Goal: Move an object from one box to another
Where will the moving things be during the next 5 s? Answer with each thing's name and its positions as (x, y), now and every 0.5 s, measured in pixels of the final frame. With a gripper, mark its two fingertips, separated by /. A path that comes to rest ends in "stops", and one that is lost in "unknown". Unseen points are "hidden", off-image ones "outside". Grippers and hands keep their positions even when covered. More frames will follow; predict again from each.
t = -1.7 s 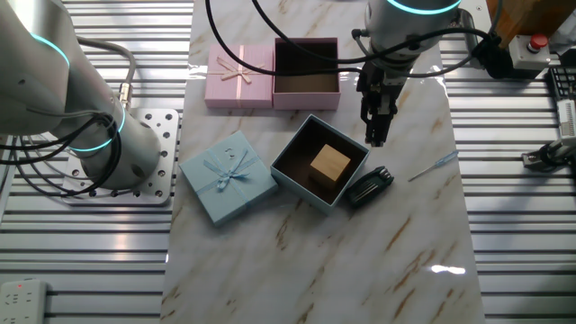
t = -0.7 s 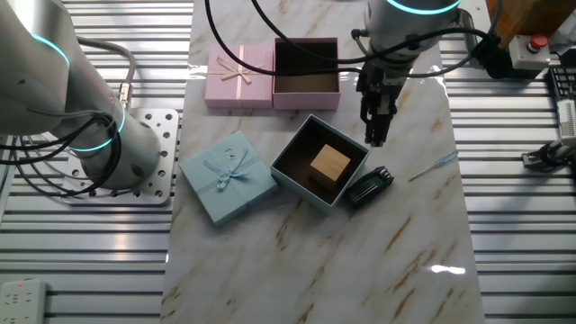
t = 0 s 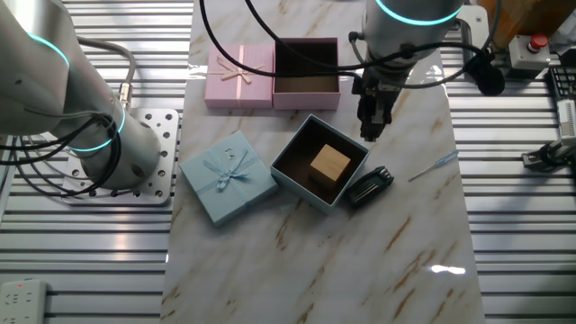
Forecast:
gripper: (367, 105)/(366, 137) (370, 115)/(370, 123) (376, 114)/(376, 114) (376, 114)/(376, 114) (375, 115)/(375, 115) (374, 115)/(374, 115) (365, 115)/(365, 115) (353, 117)/(354, 120) (335, 115)/(352, 129) (313, 121)/(340, 136) (305, 128)/(342, 146)

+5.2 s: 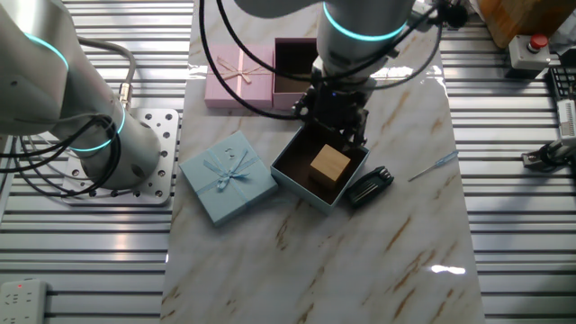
gripper: (307, 129)/(343, 149) (312, 139)/(344, 161) (311, 141)/(343, 163) (313, 144)/(345, 167) (315, 148)/(346, 171) stops

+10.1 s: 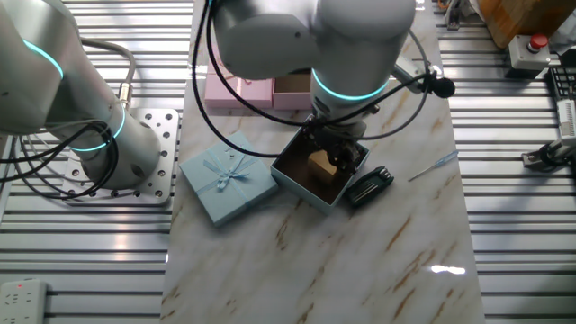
wooden cube: (326, 161) (325, 151) (329, 139) (336, 123) (345, 103) (359, 71) (369, 55) (370, 54) stops
gripper: (318, 152)/(338, 171) (317, 139)/(336, 161) (323, 129)/(341, 152) (330, 109)/(344, 135) (340, 85)/(349, 112) (354, 59)/(356, 85) (366, 43)/(367, 68) (371, 37)/(371, 62) stops

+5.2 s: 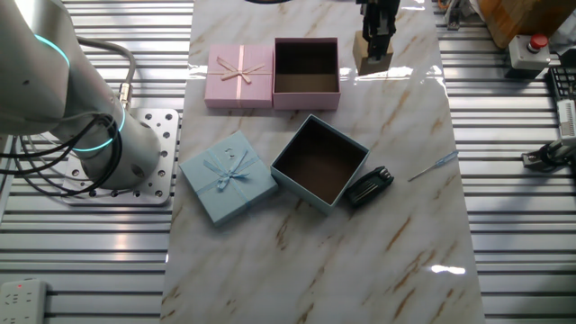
wooden cube: (373, 52) (372, 50) (355, 50) (338, 50) (324, 51) (316, 56) (310, 59) (307, 64) (310, 67) (312, 71) (315, 73)
gripper: (369, 37)/(372, 62) (368, 33)/(370, 57) (344, 31)/(344, 55) (332, 33)/(331, 56) (323, 35)/(322, 58) (314, 41)/(312, 64) (308, 46)/(306, 69) (306, 48)/(304, 71) (310, 52)/(308, 75) (311, 56)/(310, 79) (315, 58)/(313, 81)

